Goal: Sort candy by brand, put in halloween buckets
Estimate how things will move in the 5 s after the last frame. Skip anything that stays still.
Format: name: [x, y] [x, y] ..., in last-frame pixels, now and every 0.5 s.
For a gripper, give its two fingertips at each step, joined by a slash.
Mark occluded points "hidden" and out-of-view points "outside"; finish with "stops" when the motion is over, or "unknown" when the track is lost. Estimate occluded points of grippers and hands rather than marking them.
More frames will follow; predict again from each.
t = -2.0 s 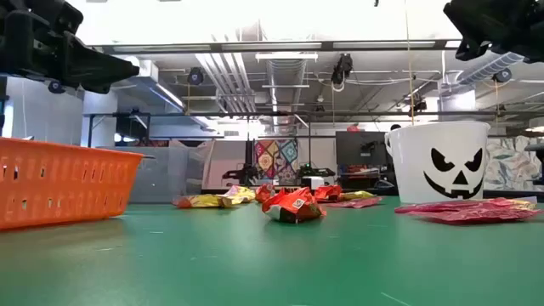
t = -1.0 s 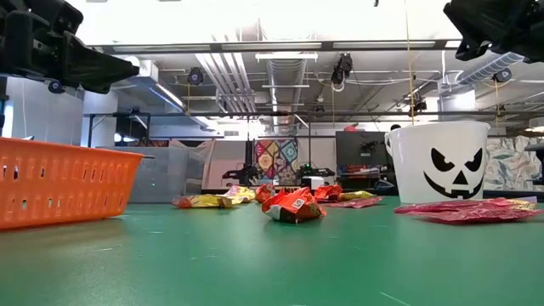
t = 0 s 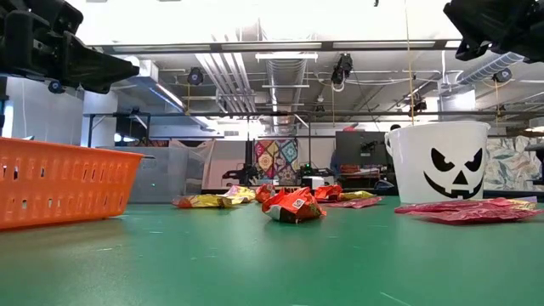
pink candy packet: [459, 207] [459, 207] [459, 207] [459, 207] [459, 207] [459, 207] [459, 207] [458, 205] [436, 176] [386, 109] [335, 42]
robot's left gripper: [136, 71]/[131, 68] [136, 71]/[131, 68] [135, 24]/[130, 15] [132, 2]/outside [161, 29]/[156, 18] [184, 13]/[179, 2] [220, 3]/outside outside outside outside outside
robot's right gripper: [445, 14]/[440, 17] [445, 14]/[440, 17] [434, 20]/[430, 26] [410, 32]/[410, 38] [478, 22]/[474, 31] [485, 108]/[482, 112] [449, 182]/[444, 181] [422, 206]/[413, 197] [424, 218]/[419, 214] [381, 155]/[381, 155] outside

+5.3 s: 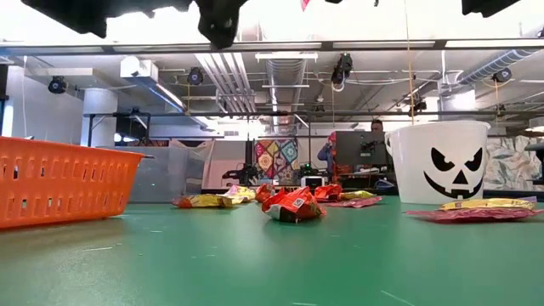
pink candy packet: [305, 2] hidden [411, 80] hidden hidden hidden hidden hidden hidden hidden hidden
orange candy with white label: [293, 206] [293, 206] [293, 206] [293, 206] [293, 206] [293, 206] [269, 176] [225, 119] [182, 108] [165, 134] [157, 177]
robot's left gripper: outside outside [235, 45]/[228, 15] [220, 23]/outside [221, 30]/[217, 5] [220, 32]/[216, 7] [220, 32]/[216, 7] [219, 5]/outside outside outside outside
robot's right gripper: outside outside [362, 47]/[362, 47] [410, 93]/[412, 92] [362, 82]/[367, 86] [298, 151]/[296, 152] [293, 206]/[294, 204] [251, 147]/[251, 147] [184, 97]/[184, 98] [163, 132]/[164, 133] [169, 132]/[179, 133]

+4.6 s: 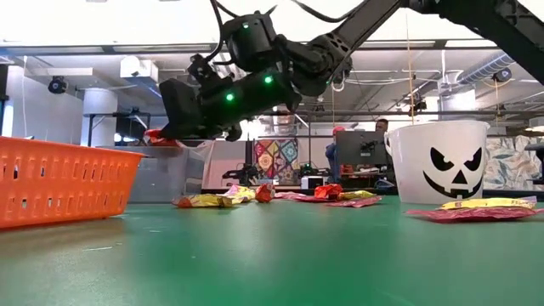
orange candy with white label: [163, 139] [155, 186] [154, 192] stops
yellow candy packet with red end: [204, 201] [204, 201] [204, 201] [204, 201] [204, 201] [205, 201] [207, 201] [212, 202] [212, 202] [211, 201] [214, 183]
robot's left gripper: outside outside [209, 67]/[201, 54] [221, 151]/[212, 154] [222, 191]/[213, 199] [227, 193]/[223, 197] [226, 197]/[226, 197] [236, 168]/[236, 168] [234, 193]/[222, 200] [229, 202]/[223, 206] [229, 186]/[229, 186]
robot's right gripper: [163, 133]/[166, 134] [186, 125]/[194, 125] [317, 52]/[317, 58] [340, 40]/[340, 46] [340, 46]/[340, 52] stops

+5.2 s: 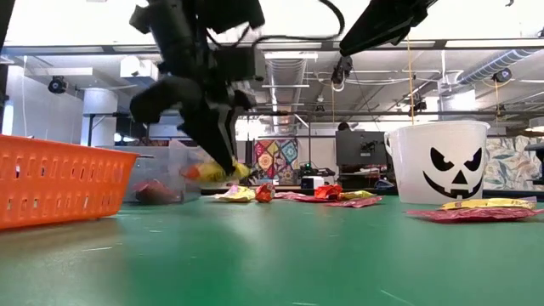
yellow candy packet with red end: [216, 172] [70, 67] [45, 145] [26, 207] stops
robot's left gripper: [232, 166]/[232, 166] [77, 52]/[77, 52] [35, 125]/[31, 123] [105, 84]/[91, 80] [168, 29]/[164, 28] [158, 20]/[156, 17] [158, 20]/[156, 17] [164, 25]/[163, 23] [169, 30]/[167, 28] stops
robot's right gripper: [342, 50]/[342, 54] [341, 49]/[341, 54] [341, 47]/[342, 55] [324, 35]/[330, 45] [288, 80]/[297, 84] [262, 136]/[275, 140] [264, 186]/[278, 187] [267, 199]/[277, 199] [277, 177]/[277, 177] [257, 173]/[269, 175] [258, 196]/[276, 199]

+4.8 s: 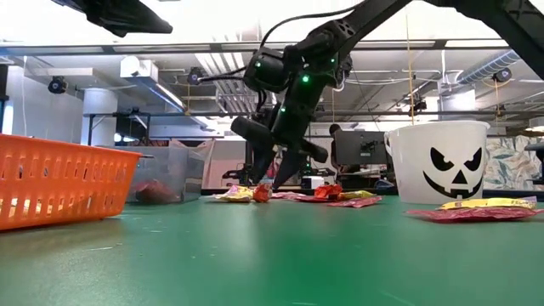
orange wrapped candy: [262, 194] [268, 175] [264, 131] [242, 62] [219, 47] [201, 81] [184, 115] [169, 147] [159, 174] [153, 190] [153, 190]
pink candy packet: [354, 202] [354, 202] [354, 202] [354, 202] [354, 202] [354, 202] [354, 202] [354, 202] [354, 202] [352, 195] [346, 176]
robot's left gripper: [170, 28]/[169, 26] [170, 29]/[169, 26] [168, 35]/[165, 31] [196, 38]/[187, 21] [223, 25]/[217, 12] [220, 16]/[220, 15] [186, 95]/[186, 95] [166, 142]/[167, 143] [173, 141]/[176, 143] [194, 117]/[198, 118] [203, 106]/[207, 107]
robot's right gripper: [257, 183]/[275, 187] [263, 198]/[271, 199] [273, 136]/[274, 136] [246, 48]/[246, 49] [236, 37]/[236, 38] [234, 25]/[235, 38] [284, 47]/[292, 64] [331, 141]/[339, 143] [343, 194]/[350, 189] [350, 213]/[354, 206] [347, 213]/[347, 212]

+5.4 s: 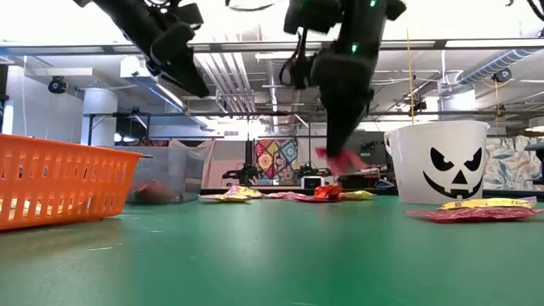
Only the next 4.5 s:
pink candy packet: [342, 161] [374, 108] [419, 100] hidden hidden hidden hidden hidden hidden hidden
yellow candy packet: [488, 204] [488, 204] [488, 204] [488, 204] [488, 204] [488, 204] [488, 204] [467, 192] [377, 120] [281, 51]
robot's left gripper: [203, 95]/[207, 94] [202, 79]/[203, 77] [199, 73]/[200, 70] [195, 66]/[195, 62] [190, 68]/[189, 64] [190, 68]/[189, 64] [190, 68]/[189, 64] [192, 66]/[191, 62] [211, 35]/[207, 25] [230, 32]/[226, 12]
robot's right gripper: [333, 156]/[333, 156] [334, 86]/[335, 86] [418, 97]/[418, 97] [414, 99]/[420, 98] [404, 70]/[415, 78] [497, 122]/[505, 125] [520, 205]/[531, 200] [513, 213]/[517, 211] [412, 147]/[413, 147] [286, 61]/[286, 61]

